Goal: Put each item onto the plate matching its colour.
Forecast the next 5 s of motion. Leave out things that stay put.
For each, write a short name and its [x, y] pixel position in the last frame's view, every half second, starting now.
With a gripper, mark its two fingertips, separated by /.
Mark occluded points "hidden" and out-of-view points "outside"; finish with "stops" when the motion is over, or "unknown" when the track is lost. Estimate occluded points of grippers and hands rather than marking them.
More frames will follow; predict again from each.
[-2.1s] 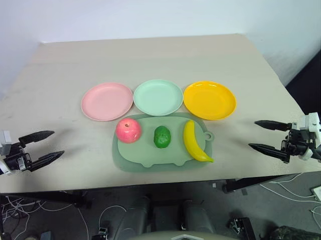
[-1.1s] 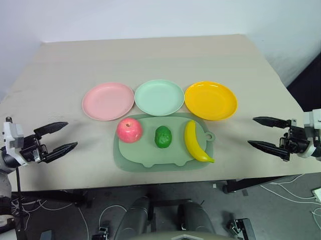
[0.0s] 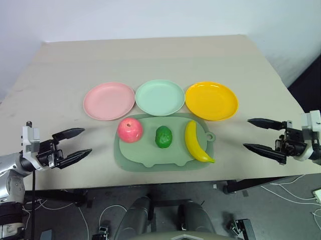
yellow banana: [195, 144] [195, 144] [194, 144] [201, 128] [209, 107] [213, 99] stops
left gripper: [85, 130]/[92, 149] [90, 131]/[96, 153] [89, 134]/[95, 155] [90, 134]/[97, 155] [92, 133]/[99, 153] [93, 130]/[101, 150] [94, 129]/[102, 149] [95, 129]/[103, 148] [96, 131]/[103, 151] [96, 134]/[103, 154] [96, 134]/[103, 154]
right gripper: [247, 121]/[243, 144] [212, 127]/[203, 145] [195, 135]/[181, 146] [205, 122]/[189, 131] [213, 103]/[200, 110] [210, 97]/[198, 102] [197, 97]/[183, 105] [183, 103]/[168, 111] [170, 123]/[154, 128] [165, 129]/[148, 136] [165, 133]/[146, 144]

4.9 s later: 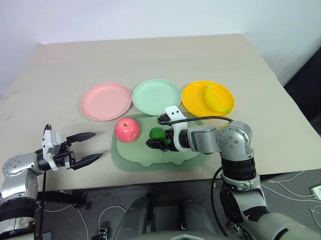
green lime: [160, 137] [161, 126] [163, 112] [165, 98] [161, 99] [156, 101] [156, 101] [156, 101] [157, 100] [157, 100] [160, 99]
left gripper: [96, 134]/[103, 154] [97, 133]/[104, 153] [99, 132]/[106, 153] [100, 131]/[107, 152] [101, 129]/[107, 150] [100, 127]/[107, 148] [102, 127]/[109, 148] [103, 127]/[110, 148] [107, 123]/[115, 143] [116, 106]/[124, 125] [120, 108]/[124, 127]
right gripper: [164, 133]/[145, 143] [167, 122]/[150, 132] [169, 109]/[154, 117] [172, 97]/[157, 102] [167, 97]/[154, 103] [162, 99]/[149, 105] [165, 93]/[151, 99] [167, 87]/[154, 92] [178, 89]/[166, 95] [188, 105]/[177, 114] [184, 117]/[178, 137]

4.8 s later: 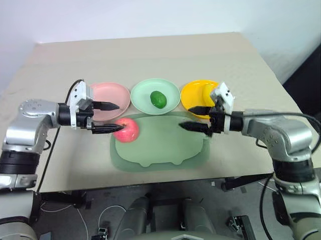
pinkish-red apple: [126, 130] [128, 129] [128, 129] [130, 129] [131, 129] [122, 123] [112, 117] [103, 103] [103, 97] stops
pink plate: [104, 101] [107, 101] [107, 101] [108, 101] [110, 101] [110, 101] [109, 101] [111, 97] stops
left gripper: [120, 107]/[124, 127] [120, 109]/[123, 126] [128, 112]/[130, 131] [133, 115]/[134, 133] [135, 117]/[137, 134] [123, 111]/[128, 126] [110, 104]/[119, 118] [98, 92]/[111, 102] [98, 86]/[112, 94] [92, 88]/[108, 97] [80, 100]/[96, 111]
right gripper: [188, 109]/[179, 125] [180, 128]/[178, 156] [189, 129]/[185, 154] [192, 129]/[185, 152] [192, 129]/[185, 151] [191, 127]/[184, 150] [191, 126]/[183, 148] [190, 124]/[182, 146] [189, 124]/[182, 146] [192, 123]/[185, 145] [200, 120]/[193, 141]

